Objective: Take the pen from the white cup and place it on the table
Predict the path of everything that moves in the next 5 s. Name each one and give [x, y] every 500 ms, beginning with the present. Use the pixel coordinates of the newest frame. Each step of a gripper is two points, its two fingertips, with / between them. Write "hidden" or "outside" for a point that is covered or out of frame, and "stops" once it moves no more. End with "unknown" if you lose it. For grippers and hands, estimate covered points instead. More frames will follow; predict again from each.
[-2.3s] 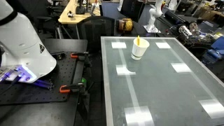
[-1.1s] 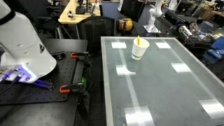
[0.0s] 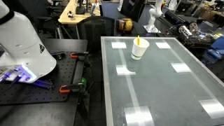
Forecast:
gripper: [130, 11]/[141, 3] [131, 26]/[142, 19] [129, 33]/[140, 26] [129, 34]/[140, 27] [132, 34]/[144, 29] [135, 35]/[147, 31] [137, 39]/[146, 36] [139, 40]/[145, 38] [137, 42]/[143, 40] stops

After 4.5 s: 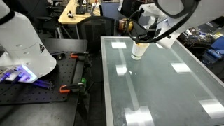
yellow pen: [138, 46] [138, 46] [138, 46] [138, 46] [139, 45] [139, 44] [140, 38] [141, 31] [144, 27] [154, 27] [159, 36]
gripper: [136, 43]/[141, 42] [137, 43]/[142, 42] [138, 43]/[143, 42] [139, 44]/[142, 43] [138, 44]/[142, 43] [139, 44]/[141, 44] [140, 40]/[141, 39] [140, 31]/[141, 31] [142, 22]/[143, 21] [151, 21]/[153, 20] [155, 30]/[157, 29]

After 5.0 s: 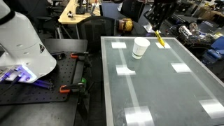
yellow pen: [159, 36] [159, 38] [162, 42] [173, 52] [176, 69] [173, 82] [168, 88] [170, 86] stops
gripper: [155, 30]/[157, 29] [155, 32]/[157, 31] [159, 39]/[161, 37] [169, 49]/[170, 48] [172, 65]/[173, 64] [169, 78]/[170, 77] [167, 81]/[173, 76] [175, 78]/[187, 67] [183, 59]/[195, 45] [179, 44]/[192, 30] unknown

